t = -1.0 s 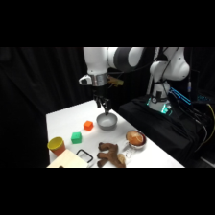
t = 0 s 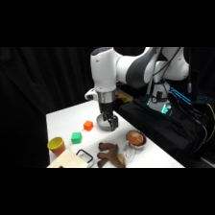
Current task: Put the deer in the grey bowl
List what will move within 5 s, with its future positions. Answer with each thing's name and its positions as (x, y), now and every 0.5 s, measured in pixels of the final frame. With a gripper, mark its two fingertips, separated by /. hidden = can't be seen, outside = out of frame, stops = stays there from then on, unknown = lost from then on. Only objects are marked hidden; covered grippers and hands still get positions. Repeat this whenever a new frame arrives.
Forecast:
brown plush deer: (112, 156) (112, 156) (112, 156) (112, 156) (112, 156) (111, 155) (111, 153) (109, 147) (108, 130) (107, 118) (106, 117)
black robot gripper: (105, 121)/(113, 131) (105, 134)/(111, 146) (104, 144)/(109, 155) (103, 144)/(107, 154) (104, 145)/(107, 152) (104, 145)/(105, 148) (102, 142)/(104, 145) (100, 132)/(102, 136) (101, 116)/(102, 119) (102, 106)/(103, 109) (101, 107)/(102, 109)

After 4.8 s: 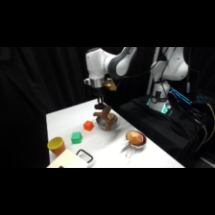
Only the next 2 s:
brown plush deer: (106, 116) (106, 119) (107, 121) (107, 122) (108, 123)
black robot gripper: (100, 105)/(101, 107) (101, 109)/(102, 111) (99, 107)/(101, 110) (97, 104)/(100, 109) (96, 102)/(100, 108)

